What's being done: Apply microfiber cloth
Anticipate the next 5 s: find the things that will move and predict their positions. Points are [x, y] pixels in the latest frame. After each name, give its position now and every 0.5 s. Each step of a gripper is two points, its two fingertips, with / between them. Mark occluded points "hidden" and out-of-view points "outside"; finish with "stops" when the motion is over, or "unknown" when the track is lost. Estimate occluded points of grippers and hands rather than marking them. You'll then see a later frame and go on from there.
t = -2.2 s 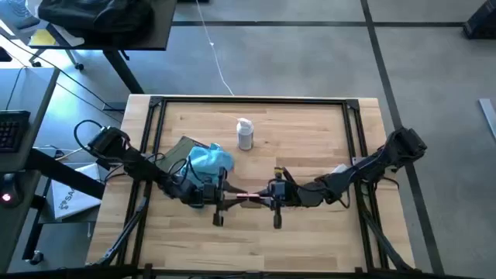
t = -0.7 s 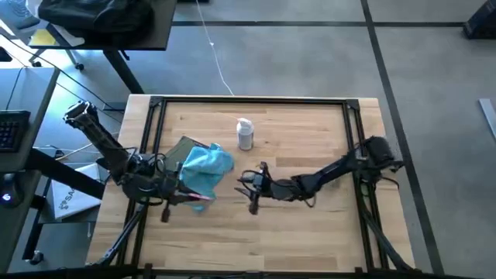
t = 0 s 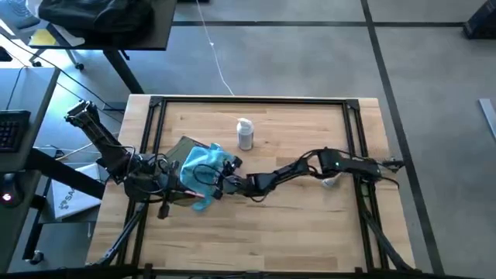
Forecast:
pink smartphone: [188, 198] [197, 201] [206, 204] [234, 202] [252, 196] [247, 195] [236, 194] [230, 194] stops
blue microfiber cloth: [205, 172] [223, 181] [240, 190] [263, 204] [259, 201] [253, 201] [252, 210] [250, 218] [247, 216] [249, 203] [250, 191]
left gripper: [195, 193]/[194, 197] [202, 195]/[201, 199] [209, 197]/[207, 201] [237, 189]/[235, 193] [256, 181]/[255, 186] [251, 181]/[250, 186] [239, 180]/[239, 185] [233, 180]/[233, 185] stops
right gripper: [211, 171]/[207, 181] [233, 177]/[230, 184] [256, 182]/[253, 187] [273, 193]/[271, 196] [257, 195]/[254, 198] [246, 198]/[244, 201] [251, 197]/[249, 200] [252, 197]/[251, 201] [245, 200]/[244, 203] [242, 194]/[241, 197] [239, 188]/[238, 191]

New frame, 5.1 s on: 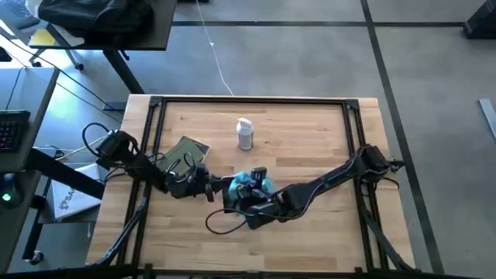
blue microfiber cloth: [250, 188] [233, 208] [239, 200] [241, 197] [242, 192] [245, 190] [248, 189] [242, 198] [251, 177] [241, 196] [241, 195]
left gripper: [234, 179]/[234, 184] [239, 177]/[239, 181] [238, 179]/[238, 184] [236, 186]/[235, 191] [238, 183]/[238, 188] [241, 180]/[241, 185] [240, 182]/[240, 186] [240, 180]/[240, 184] [239, 181]/[239, 186] [238, 175]/[239, 180] [238, 170]/[239, 175]
right gripper: [239, 187]/[237, 190] [230, 198]/[229, 201] [233, 191]/[232, 195] [234, 183]/[232, 187] [238, 182]/[237, 185] [243, 183]/[242, 187] [247, 182]/[246, 186] [238, 188]/[236, 192] [253, 172]/[251, 176] [237, 188]/[236, 192] [234, 186]/[233, 190]

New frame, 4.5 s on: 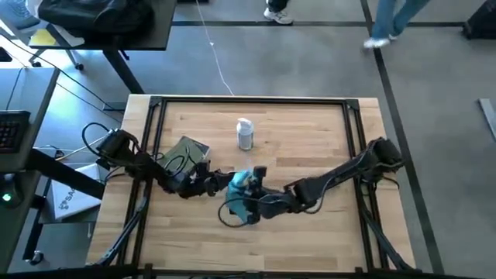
pink smartphone: [236, 192] [237, 188] [238, 183] [238, 179] [235, 175] [232, 183] [232, 184] [231, 184] [231, 185] [227, 184] [221, 188]
blue microfiber cloth: [241, 196] [241, 195] [241, 193] [242, 195] [246, 203] [244, 197] [239, 199] [237, 196] [236, 193] [238, 198] [234, 208]
left gripper: [238, 175]/[239, 180] [238, 170]/[239, 175] [237, 165]/[239, 170] [236, 160]/[237, 164] [230, 156]/[232, 160] [231, 164]/[232, 168] [232, 165]/[233, 170] [233, 167]/[233, 172] [234, 169]/[234, 173] [229, 167]/[230, 171] [223, 171]/[224, 176]
right gripper: [237, 188]/[236, 192] [234, 186]/[233, 190] [231, 183]/[230, 187] [231, 184]/[230, 188] [243, 194]/[241, 198] [242, 183]/[241, 187] [229, 190]/[228, 194] [228, 190]/[226, 194] [227, 190]/[225, 194] [229, 201]/[227, 204] [226, 209]/[224, 212]

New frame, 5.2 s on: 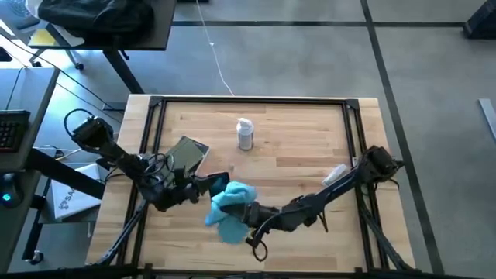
pink smartphone: [219, 191] [214, 188] [213, 188] [213, 188] [215, 193] [217, 201] [217, 200] [216, 193] [215, 188] [217, 188] [221, 190]
blue microfiber cloth: [230, 211] [223, 206] [224, 204] [225, 203] [227, 202] [224, 186] [222, 177] [222, 179] [227, 185] [235, 191] [234, 186]
left gripper: [222, 176]/[223, 181] [216, 174]/[217, 179] [215, 174]/[216, 179] [216, 175]/[216, 179] [218, 179]/[219, 184] [218, 189]/[218, 193] [217, 188]/[217, 193] [217, 181]/[218, 185] [217, 175]/[218, 180] [220, 174]/[220, 179] [224, 176]/[224, 180]
right gripper: [221, 207]/[220, 211] [217, 207]/[216, 211] [218, 200]/[218, 204] [220, 196]/[219, 199] [221, 192]/[220, 196] [219, 169]/[218, 173] [218, 161]/[217, 165] [218, 170]/[217, 174] [225, 179]/[224, 183] [234, 183]/[232, 187] [232, 180]/[230, 184]

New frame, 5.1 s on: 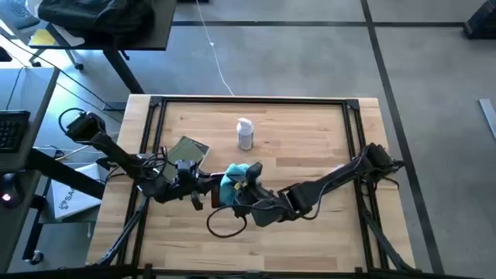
pink smartphone: [222, 190] [228, 188] [227, 181] [236, 194] [236, 203] [235, 205] [234, 207] [230, 210] [225, 217] [222, 223] [221, 222]
blue microfiber cloth: [234, 184] [236, 177] [268, 167] [249, 197] [243, 204] [239, 202] [236, 199] [235, 208] [230, 209] [224, 198] [223, 202]
left gripper: [225, 176]/[225, 181] [226, 182]/[226, 187] [235, 190]/[234, 193] [242, 209]/[241, 212] [241, 217]/[240, 220] [241, 220]/[240, 223] [241, 223]/[240, 226] [237, 227]/[236, 229] [233, 234]/[232, 237] [231, 242]/[230, 244] [230, 241]/[229, 243]
right gripper: [232, 179]/[229, 183] [243, 162]/[240, 166] [260, 162]/[259, 166] [240, 188]/[239, 192] [232, 199]/[233, 203] [230, 198]/[231, 202] [229, 197]/[229, 201] [228, 207]/[228, 211] [223, 209]/[223, 213] [217, 198]/[217, 202] [219, 206]/[220, 210]

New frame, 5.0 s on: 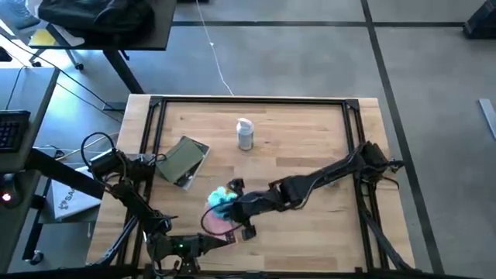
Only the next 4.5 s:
pink smartphone: [221, 222] [222, 222] [220, 223] [217, 219] [213, 218] stops
blue microfiber cloth: [223, 202] [225, 202] [226, 192] [236, 199] [232, 220] [224, 229] stops
left gripper: [230, 241]/[229, 243] [231, 240]/[230, 243] [228, 242]/[227, 245] [224, 232]/[223, 235] [215, 218]/[215, 222] [212, 211]/[211, 216] [215, 211]/[212, 218] [216, 212]/[213, 222] [219, 210]/[216, 223] [219, 212]/[217, 222]
right gripper: [219, 206]/[220, 210] [222, 223]/[223, 227] [223, 201]/[223, 205] [233, 202]/[233, 206] [230, 217]/[230, 221] [217, 218]/[217, 222] [212, 217]/[212, 221] stops

